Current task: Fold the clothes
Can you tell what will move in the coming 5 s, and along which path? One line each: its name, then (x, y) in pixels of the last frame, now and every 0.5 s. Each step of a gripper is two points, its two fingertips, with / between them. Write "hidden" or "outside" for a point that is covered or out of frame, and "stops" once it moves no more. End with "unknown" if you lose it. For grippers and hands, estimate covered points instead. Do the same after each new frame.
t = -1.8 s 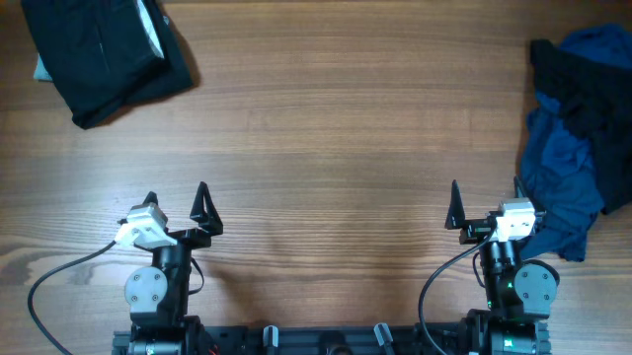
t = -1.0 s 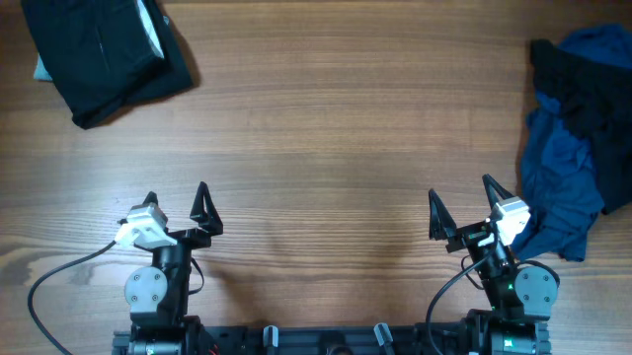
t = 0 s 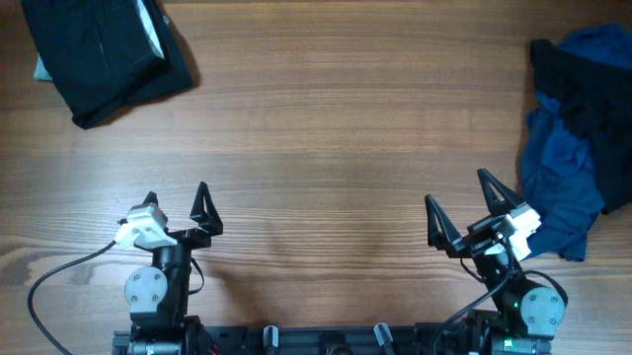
robot's right gripper: (432, 194)/(480, 170) (447, 170)/(499, 149) (489, 72)/(540, 79) (544, 32)/(600, 46) (578, 65)/(620, 95) (558, 92)/(591, 119) (528, 81)/(561, 104) (531, 78)/(567, 103) (543, 81)/(571, 102) (567, 105)/(569, 107) (574, 106)/(574, 106)

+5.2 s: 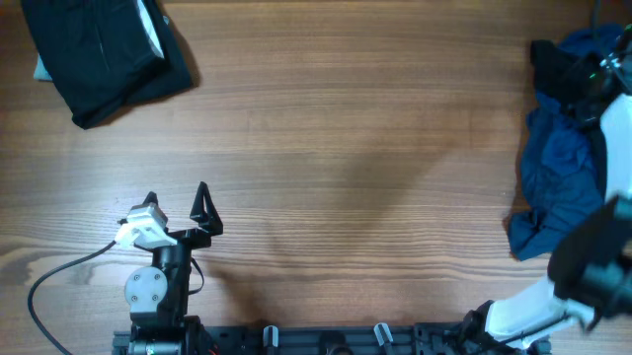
black shirt with white logo: (595, 110) (595, 110) (595, 110) (595, 110) (595, 110) (595, 110) (596, 111) (533, 99) (392, 109) (370, 119) (355, 123)
robot's right gripper: (592, 71)/(592, 72) (581, 56)/(592, 63) (588, 98)/(617, 121) (556, 94)/(583, 115) (569, 103)/(598, 125) (577, 121)/(578, 122) (598, 82)/(598, 82) (506, 40)/(506, 40) (358, 62)/(359, 62) (276, 98)/(290, 95) (351, 87)/(395, 92)

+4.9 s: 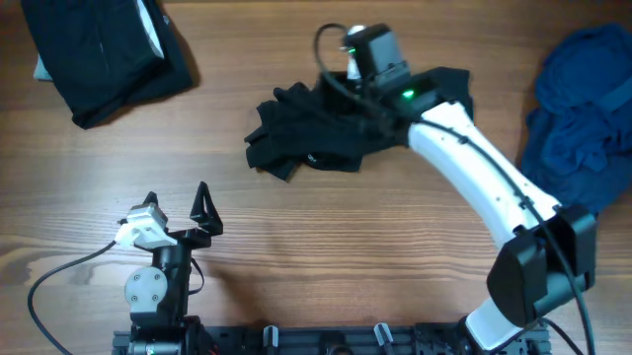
black shirt with white logo: (355, 123) (355, 123) (355, 123) (355, 123) (355, 123) (355, 123) (355, 123) (357, 125) (366, 127) (372, 133) (381, 142)
robot's left gripper: (153, 194)/(201, 185) (153, 194)/(201, 185) (153, 194)/(201, 185) (153, 194)/(201, 185) (153, 194)/(201, 185) (153, 194)/(201, 185) (153, 194)/(201, 185) (153, 194)/(201, 185) (153, 194)/(201, 185) (153, 194)/(201, 185) (169, 187)/(217, 186)
robot's right gripper: (321, 89)/(364, 88) (432, 106)/(475, 128) (437, 132)/(477, 151) (432, 128)/(468, 141) (442, 133)/(479, 144) (434, 140)/(464, 147) (446, 148)/(450, 149) (471, 106)/(472, 107) (485, 98)/(485, 98) (484, 101)/(485, 101) (506, 95)/(506, 95)

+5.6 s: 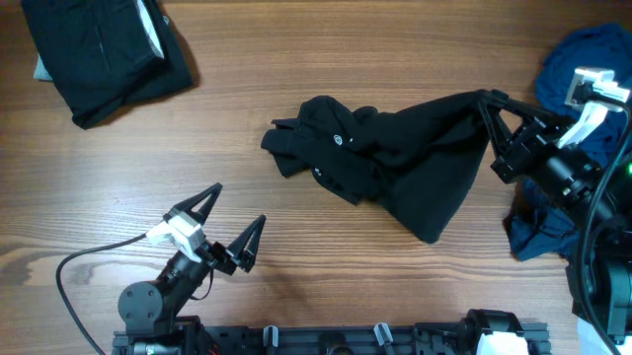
black shirt with white logo: (391, 154) (402, 161) (402, 164) (398, 166) stops
robot's left gripper: (220, 186)/(262, 215) (227, 190)/(266, 220) (227, 190)/(266, 220) (227, 188)/(267, 221) (228, 189)/(267, 221) (229, 193)/(267, 220) stops
robot's right gripper: (487, 95)/(487, 95) (529, 86)/(531, 87) (502, 88)/(502, 88) (489, 116)/(489, 117) (498, 102)/(550, 129) (467, 148)/(516, 169) (414, 180)/(453, 192) (379, 200)/(419, 219) (404, 197)/(437, 216) (408, 202)/(441, 221) (412, 198)/(444, 217)

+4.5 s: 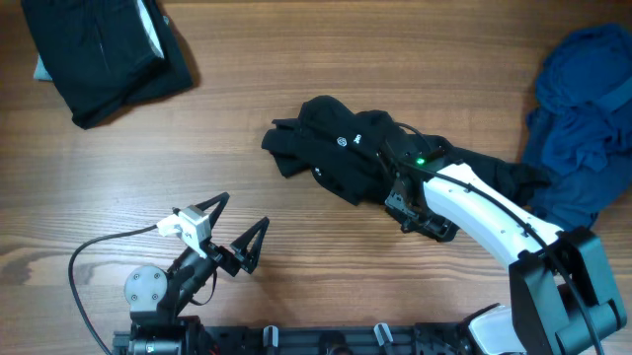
robot's right gripper: (408, 202)/(441, 221) (412, 198)/(444, 217) (422, 207)/(451, 225) (428, 214)/(441, 222) (430, 205)/(430, 205) (413, 201)/(432, 209) (409, 210)/(428, 218) (414, 204)/(433, 212) (422, 208)/(432, 212) (426, 221)/(427, 221) (411, 152)/(412, 152)

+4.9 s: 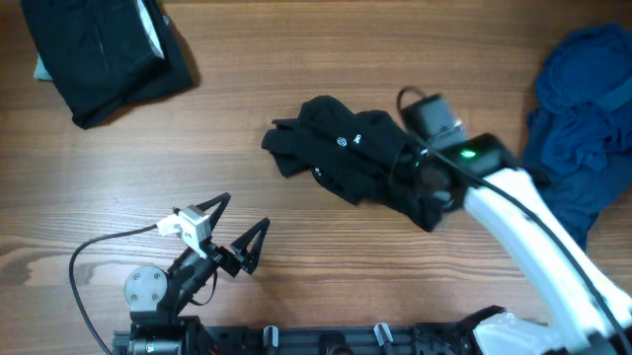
robot's left gripper: (228, 196)/(266, 219) (236, 200)/(270, 222) (242, 183)/(280, 199) (257, 141)/(299, 153) (291, 164)/(331, 157) (313, 171)/(346, 149) (313, 181)/(348, 158) (314, 169)/(348, 147) (323, 170)/(350, 153) (313, 175)/(337, 162) (301, 176)/(327, 162)
robot's right gripper: (409, 166)/(409, 167) (449, 138)/(449, 138) (466, 128)/(466, 128) (468, 127)/(469, 127) (476, 118)/(477, 118) stops

